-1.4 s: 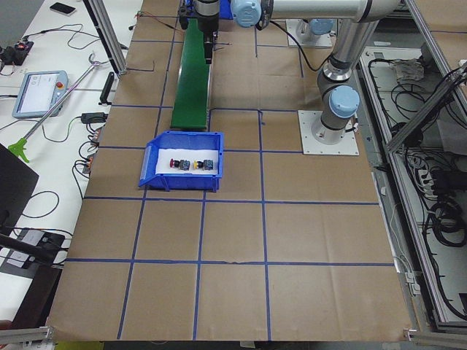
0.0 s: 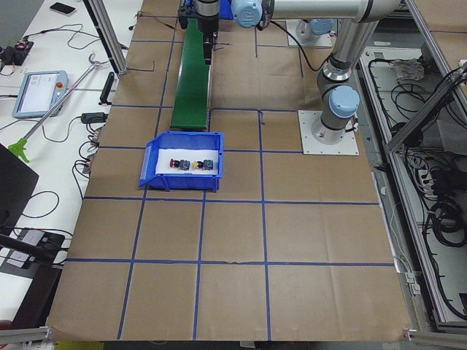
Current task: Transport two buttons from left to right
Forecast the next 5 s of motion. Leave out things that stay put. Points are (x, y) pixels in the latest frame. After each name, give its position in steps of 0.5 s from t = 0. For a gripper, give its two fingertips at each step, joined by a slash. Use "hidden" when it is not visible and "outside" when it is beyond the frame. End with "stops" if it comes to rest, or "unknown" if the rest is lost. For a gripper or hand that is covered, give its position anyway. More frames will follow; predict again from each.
yellow push button: (203, 165) (203, 165) (203, 165) (203, 165) (203, 165) (203, 165) (203, 164) (202, 163) (196, 156) (193, 142) (192, 125)
robot's left gripper: (208, 64)/(209, 49) (207, 83)/(208, 67) (209, 120)/(210, 101) (200, 149)/(200, 129) (199, 163)/(200, 145) (204, 170)/(204, 152) (206, 171)/(206, 154) (204, 168)/(204, 160) (198, 163)/(198, 155) (192, 146)/(192, 138) (190, 114)/(189, 107)

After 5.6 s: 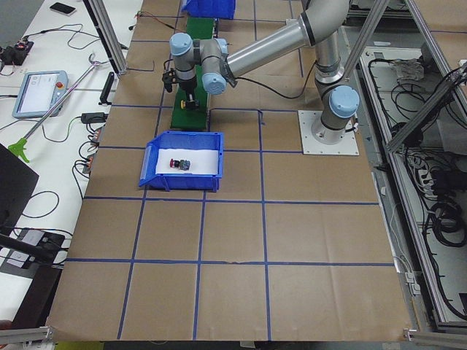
yellow push button: (190, 104) (191, 102) (191, 100) (192, 98) hidden hidden hidden (193, 84) (194, 80) (194, 77) (194, 75)
robot's left gripper: (193, 109)/(192, 103) (193, 110)/(191, 101) (193, 97)/(190, 81) (191, 91)/(189, 74) (185, 120)/(186, 101) (182, 150)/(185, 131) (179, 163)/(182, 144) (181, 171)/(183, 152) (181, 174)/(184, 157) (180, 171)/(181, 163) (178, 168)/(179, 159)

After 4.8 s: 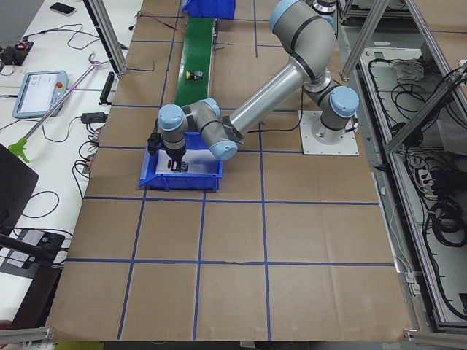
yellow push button: (194, 75) hidden hidden hidden (196, 61) (196, 61) hidden hidden hidden hidden hidden
red push button: (178, 166) (180, 154) (181, 143) (182, 126) (182, 106) (185, 102) (188, 107) (189, 108) (190, 106) (190, 103) (191, 99)
robot's left gripper: (179, 171)/(180, 163) (178, 161)/(180, 153) (182, 149)/(184, 141) (182, 133)/(183, 125) (182, 110)/(182, 103) (188, 108)/(187, 101) (190, 112)/(189, 106) (191, 114)/(191, 108) (188, 113)/(187, 99) (192, 100)/(190, 85) (212, 78)/(210, 63)
robot's right gripper: outside outside outside outside outside outside outside outside outside (213, 2)/outside (199, 14)/(200, 6)

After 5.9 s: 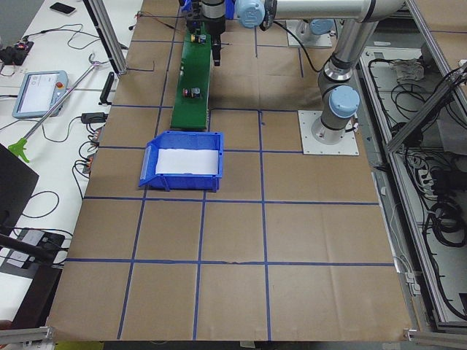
red push button: (192, 93) (192, 89) (192, 86) (193, 82) (193, 79) (194, 75) (194, 72) (194, 69) (194, 66) (195, 63) (196, 60)
robot's right gripper: (199, 36)/(201, 28) (204, 41)/(206, 33) (203, 36)/(204, 32) (197, 10)/(198, 6) outside outside outside (221, 5)/(221, 1) (221, 6)/(222, 0) outside outside

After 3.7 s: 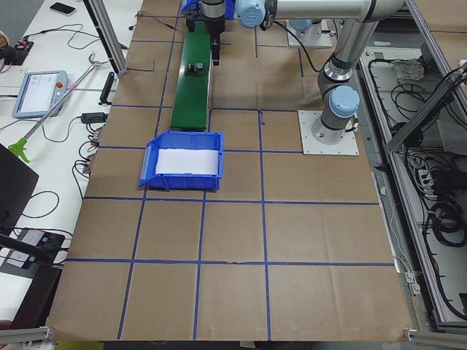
red push button: (194, 68) (195, 65) (195, 61) (196, 59) (196, 56) (196, 53) (197, 50) (197, 47) (198, 45) (198, 42) (198, 40)
robot's right gripper: (222, 6)/(222, 2) (220, 3)/outside outside outside outside outside (206, 4)/outside (206, 8)/outside (201, 18)/(202, 8) (198, 28)/(199, 18) (199, 33)/(200, 23)

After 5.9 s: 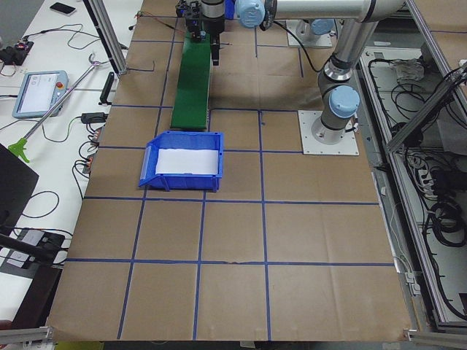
robot's right gripper: (200, 42)/(201, 33) (201, 40)/(202, 35) (200, 18)/(200, 13) outside outside outside (203, 4)/(204, 0) (202, 6)/(202, 3) (200, 4)/outside outside outside

